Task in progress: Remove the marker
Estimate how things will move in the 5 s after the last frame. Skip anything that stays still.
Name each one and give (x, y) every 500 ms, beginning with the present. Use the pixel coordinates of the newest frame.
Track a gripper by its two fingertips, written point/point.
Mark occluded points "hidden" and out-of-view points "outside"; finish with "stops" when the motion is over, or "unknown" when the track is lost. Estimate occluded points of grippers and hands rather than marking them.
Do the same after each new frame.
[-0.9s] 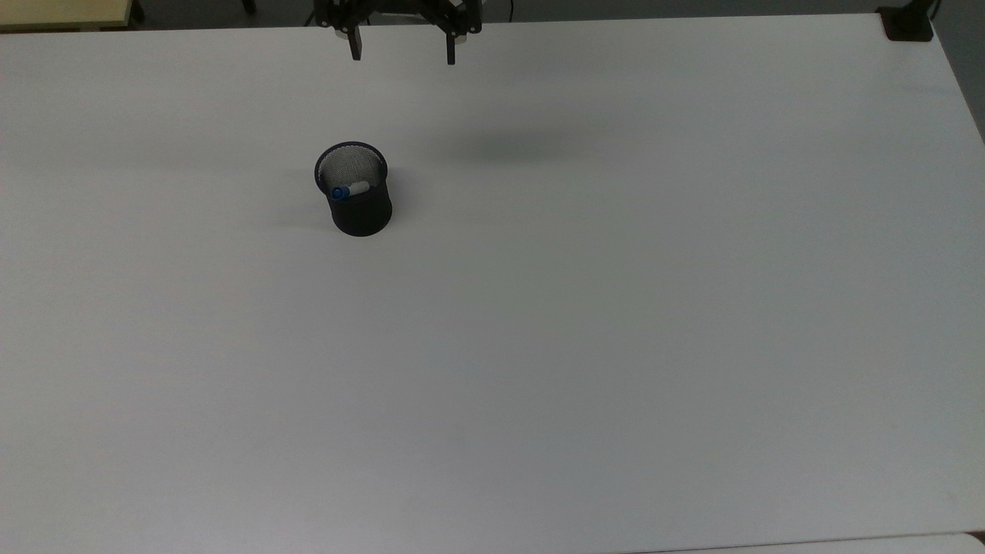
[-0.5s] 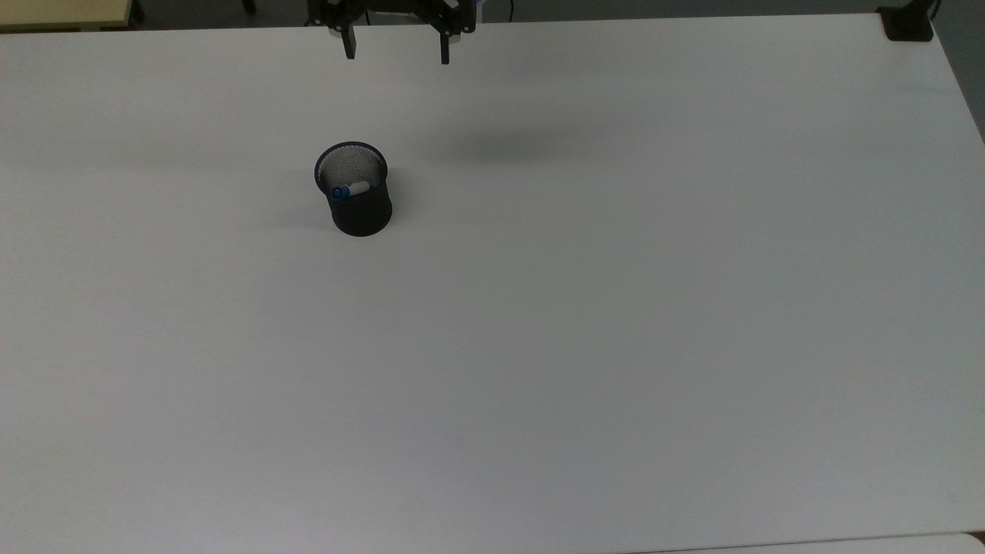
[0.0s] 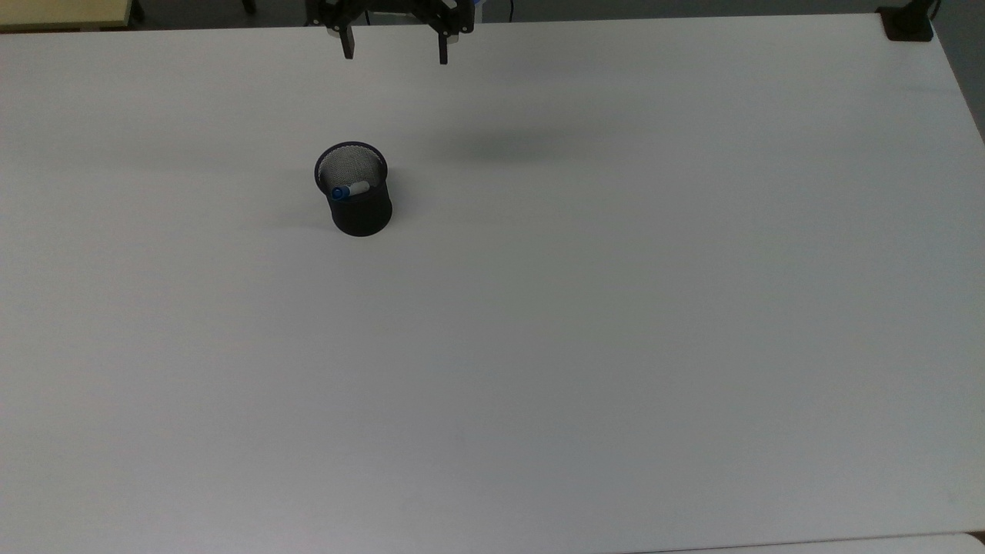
white marker with blue cap: (354, 189) (354, 189) (354, 189) (354, 189) (354, 189) (354, 189) (354, 189) (351, 190) (339, 182) (348, 137) (429, 151)
gripper: (359, 62)/(443, 65) (354, 63)/(438, 65) (292, 72)/(375, 77) (259, 126)/(338, 132) (279, 161)/(339, 166) (309, 186)/(353, 188) (334, 194)/(368, 194) (345, 200)/(358, 200) (324, 189)/(339, 190) (335, 140)/(350, 140) (450, 148)/(464, 147)

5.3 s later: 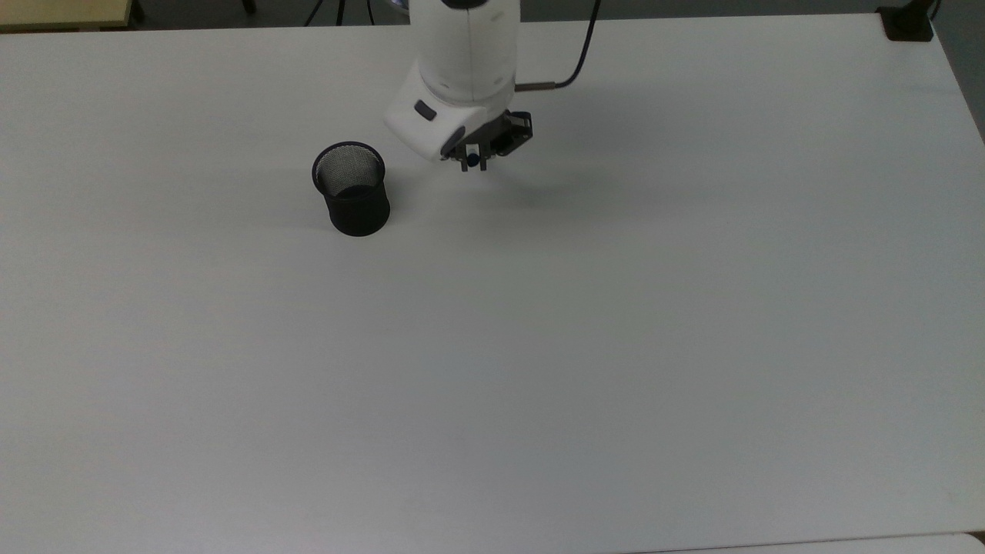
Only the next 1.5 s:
white marker with blue cap: (474, 158) (509, 191) (555, 219) (602, 215)
gripper: (471, 164)/(484, 163) (494, 192)/(510, 191) (471, 196)/(534, 193) (411, 105)/(491, 107)

